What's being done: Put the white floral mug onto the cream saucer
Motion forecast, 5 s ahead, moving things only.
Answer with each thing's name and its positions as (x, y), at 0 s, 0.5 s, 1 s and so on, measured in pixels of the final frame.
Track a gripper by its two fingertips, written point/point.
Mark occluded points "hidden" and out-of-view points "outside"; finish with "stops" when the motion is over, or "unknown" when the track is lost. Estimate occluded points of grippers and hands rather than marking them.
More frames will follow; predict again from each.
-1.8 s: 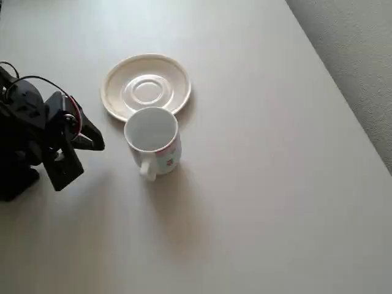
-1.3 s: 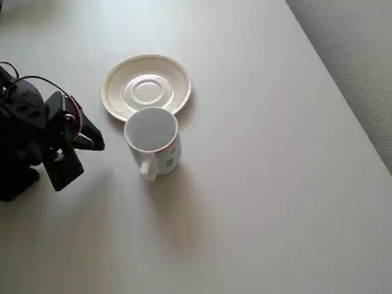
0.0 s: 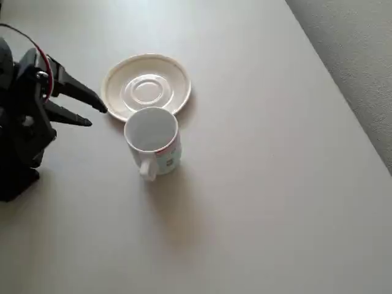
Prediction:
white floral mug: (153, 142) (153, 142) (153, 142) (154, 142) (154, 143) (139, 115) (127, 73) (131, 56) (139, 70) (140, 75) (137, 74)
black robot gripper: (106, 111)/(91, 124) (137, 127)/(118, 137) (152, 143)/(130, 151) (144, 151)/(133, 156) (138, 150)/(133, 154) (122, 125)/(117, 129) (115, 82)/(110, 86) (121, 71)/(116, 76) (129, 85)/(125, 90) (132, 90)/(127, 95) (133, 87)/(126, 95)

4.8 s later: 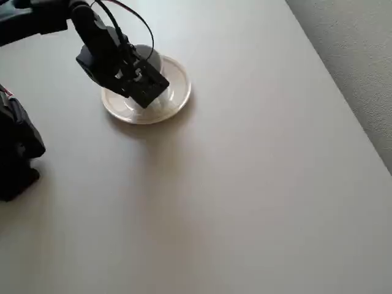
white floral mug: (139, 76) (134, 72) (130, 70) stops
black robot gripper: (132, 91)/(127, 97) (134, 81)/(125, 93) (136, 74)/(121, 91) (138, 67)/(121, 86) (124, 54)/(110, 69) (106, 123)/(102, 127) (102, 146)/(100, 148) (101, 153)/(99, 155) stops

